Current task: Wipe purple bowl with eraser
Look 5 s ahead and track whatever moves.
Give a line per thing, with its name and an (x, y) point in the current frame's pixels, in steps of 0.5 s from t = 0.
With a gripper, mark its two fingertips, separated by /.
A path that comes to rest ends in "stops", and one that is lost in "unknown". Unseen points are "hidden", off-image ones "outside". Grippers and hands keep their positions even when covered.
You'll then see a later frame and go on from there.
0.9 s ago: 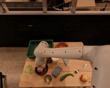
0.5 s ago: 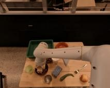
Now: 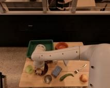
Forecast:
eraser: (39, 73) (40, 73) (39, 74) (38, 74) (38, 74) (39, 73) (39, 72) (37, 73) (40, 75) (43, 74) (41, 72)
robot's right gripper: (39, 69)/(37, 69) (40, 69)/(39, 69) (42, 67)/(40, 67) (38, 67)/(36, 67) (38, 72)/(36, 72) (41, 71)/(39, 70) (40, 68)/(38, 68) (37, 70)/(35, 70) (39, 72)/(38, 72) (43, 71)/(41, 71) (41, 68)/(40, 68)

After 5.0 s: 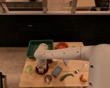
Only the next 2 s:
eraser: (41, 72) (37, 72) (40, 73) (42, 73) (42, 72)
robot's right gripper: (41, 68)/(40, 68) (38, 68)/(36, 68) (38, 70)/(36, 70) (42, 70)/(40, 69) (42, 68)/(41, 68)

